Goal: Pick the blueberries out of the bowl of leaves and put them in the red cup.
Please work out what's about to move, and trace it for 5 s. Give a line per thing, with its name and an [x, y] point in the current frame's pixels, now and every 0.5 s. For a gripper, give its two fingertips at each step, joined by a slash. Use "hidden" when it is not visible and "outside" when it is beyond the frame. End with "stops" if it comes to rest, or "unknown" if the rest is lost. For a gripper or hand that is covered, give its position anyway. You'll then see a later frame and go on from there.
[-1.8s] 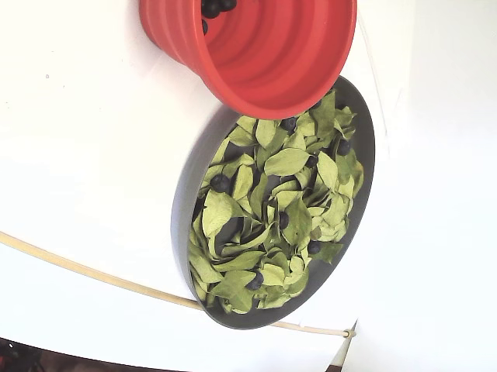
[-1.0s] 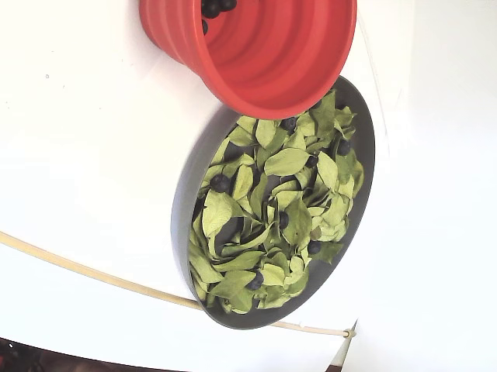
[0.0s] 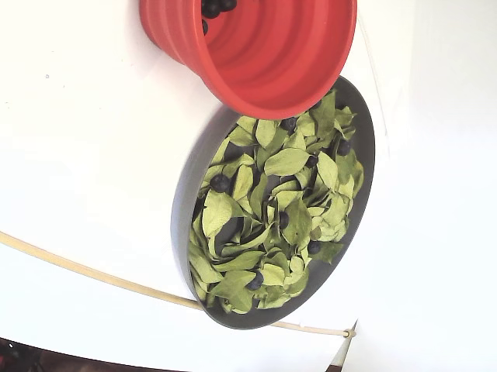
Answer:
gripper: outside outside outside outside outside outside outside outside/[406, 370] [401, 357]/[402, 347] [393, 338]/[394, 327] [373, 316]/[373, 305]

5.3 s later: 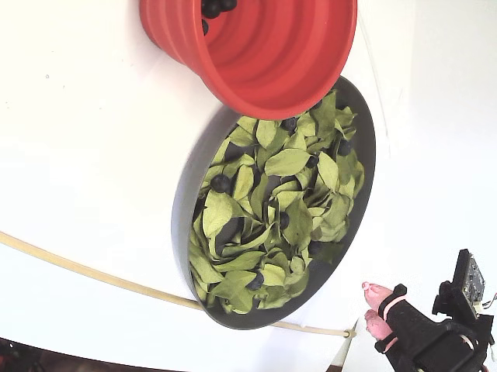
gripper: [364, 306]/[363, 295] [347, 292]/[345, 281] [337, 282]/[335, 271] [319, 277]/[317, 266] [311, 270]/[309, 260] [305, 262]/[303, 252] [301, 255]/[299, 245] [295, 246]/[293, 236] [292, 236]/[290, 225] [287, 234]/[285, 223] [285, 229]/[282, 217]

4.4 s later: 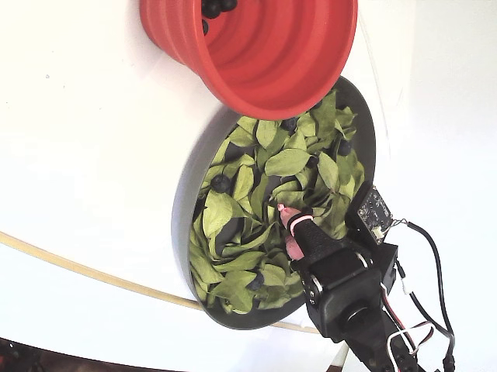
gripper: [289, 234]/[286, 223] [286, 230]/[284, 218] [283, 225]/[281, 214] [283, 219]/[281, 209] [275, 220]/[274, 213] [268, 226]/[266, 222] [266, 231]/[264, 227] [270, 232]/[269, 229] [273, 231]/[272, 227] [285, 227]/[284, 224] [288, 231]/[287, 228]

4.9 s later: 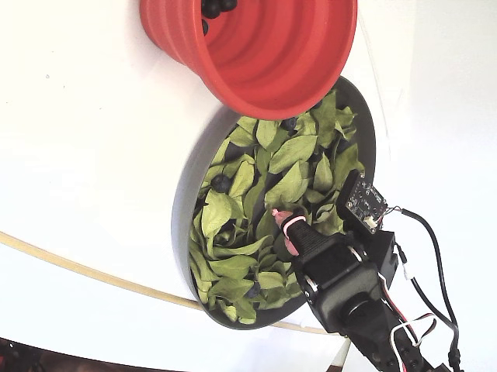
gripper: [286, 231]/[285, 228] [300, 229]/[299, 226] [309, 223]/[308, 220] [322, 212]/[321, 209] [332, 199]/[330, 196] [342, 183]/[340, 180] [348, 165]/[346, 162] [348, 147]/[345, 144] [353, 102]/[350, 100] [371, 66]/[368, 64] [349, 52]/[341, 46]

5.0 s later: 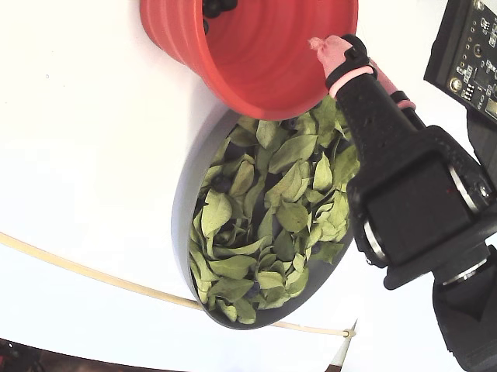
gripper: [349, 52]/[341, 46] [357, 63]/[344, 53] [387, 90]/[377, 81] [379, 134]/[371, 127] [366, 165]/[357, 160] [337, 200]/[328, 196] [333, 208]/[324, 204] [310, 213]/[301, 208] [290, 220]/[281, 216] [275, 221]/[266, 217] [253, 227]/[244, 223]

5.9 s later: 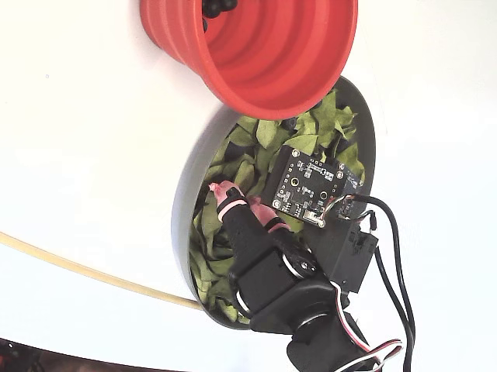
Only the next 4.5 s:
gripper: [249, 199]/[239, 194] [243, 195]/[232, 189] [242, 189]/[232, 184] [236, 190]/[226, 185] [236, 189]/[231, 187] [236, 191]/[231, 189] [236, 191]/[232, 189] [256, 183]/[252, 181] [249, 188]/[240, 184] [239, 193]/[229, 188]

